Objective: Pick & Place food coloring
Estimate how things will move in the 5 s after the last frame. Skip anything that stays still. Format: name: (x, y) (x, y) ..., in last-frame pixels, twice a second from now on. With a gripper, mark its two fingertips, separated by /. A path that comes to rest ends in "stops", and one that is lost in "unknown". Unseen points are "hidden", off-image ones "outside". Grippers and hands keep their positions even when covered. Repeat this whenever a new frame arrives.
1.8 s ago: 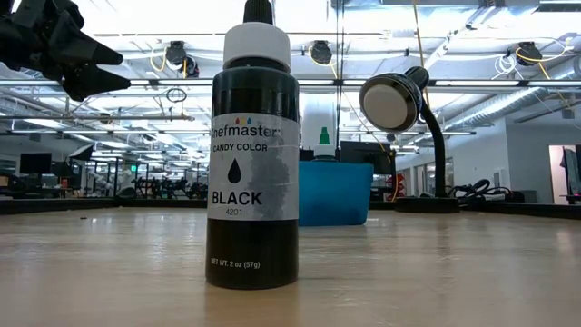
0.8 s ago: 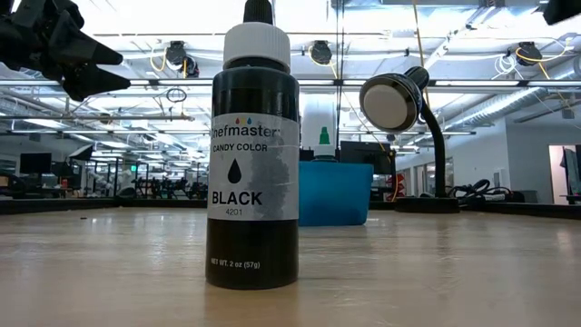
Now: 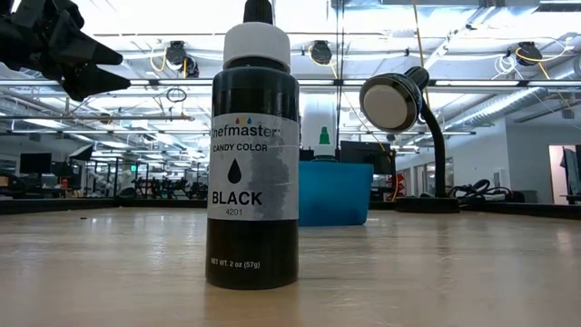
blue food coloring bottle: hidden hidden hidden hidden hidden hidden hidden (309, 2) (307, 32) (304, 81) (301, 131)
robot's right gripper: (439, 9)/(438, 26) (548, 28)/(525, 55) outside outside outside outside outside (409, 53)/(406, 69) (270, 25)/(275, 32) (297, 148)/(299, 147) (298, 160)/(300, 160)

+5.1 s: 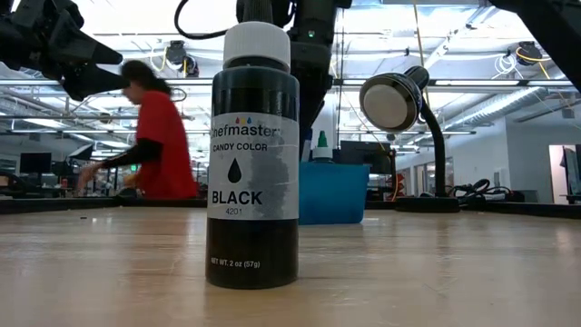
blue food coloring bottle: (300, 141) (303, 176) hidden hidden hidden hidden hidden hidden hidden hidden hidden
robot's left gripper: (134, 83)/(126, 61) (134, 83)/(126, 61) (134, 83)/(126, 61) (134, 83)/(126, 61) (134, 83)/(126, 61) (137, 46)/(127, 12) (137, 44)/(127, 7) (141, 51)/(131, 13) (158, 102)/(159, 70) (209, 41)/outside (284, 40)/(207, 4)
robot's right gripper: (298, 160)/(300, 160) (312, 187)/(312, 186) (317, 191)/(318, 190) (296, 181)/(303, 181) (306, 66)/(315, 84) (399, 36)/(392, 60) (464, 24)/(440, 52) (503, 25)/(468, 48) (503, 53)/(468, 73) stops

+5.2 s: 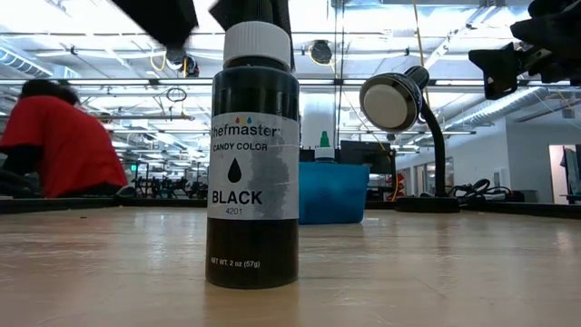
black food coloring bottle: (254, 152) (270, 152) (274, 152) (274, 152) (257, 144) (238, 137) (231, 161) hidden hidden hidden hidden
green food coloring bottle: (324, 176) (324, 176) (324, 176) (324, 176) (324, 176) (324, 176) (322, 176) (313, 176) stops
blue plastic bin: (289, 192) (289, 192) (289, 192) (289, 192) (289, 192) (289, 192) (286, 192) (275, 192) (270, 192) stops
robot's left gripper: (300, 92)/(223, 79) (307, 183)/(251, 200) (314, 183)/(257, 191) (317, 181)/(279, 185) (277, 31)/(263, 25) (246, 78)/(247, 74) (235, 174)/(235, 175) (234, 181)/(235, 184) (235, 134)/(239, 130) (68, 90)/(53, 64) outside

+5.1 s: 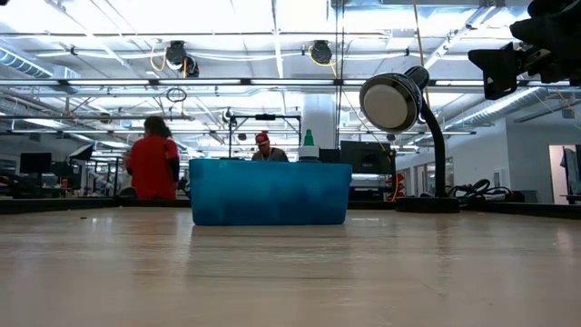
purple food coloring bottle: hidden hidden hidden (95, 51) (166, 75) (227, 129) (242, 170) stops
robot's left gripper: outside outside outside outside (220, 47)/(220, 34) (227, 168)/(228, 168) (252, 192)/(254, 192) (250, 189)/(257, 187) (249, 79)/(248, 55) (187, 69)/(162, 41) (152, 78)/(121, 53)

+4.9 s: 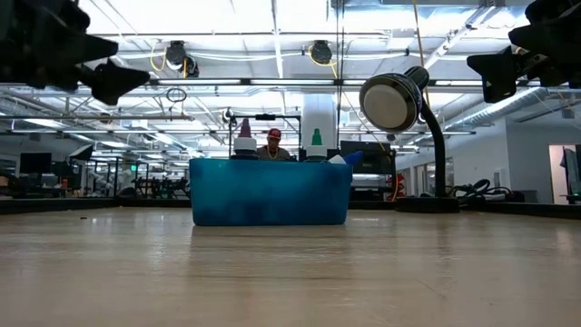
robot's left gripper: (154, 75)/(122, 49) (150, 89)/(123, 66) (150, 85)/(124, 62) stops

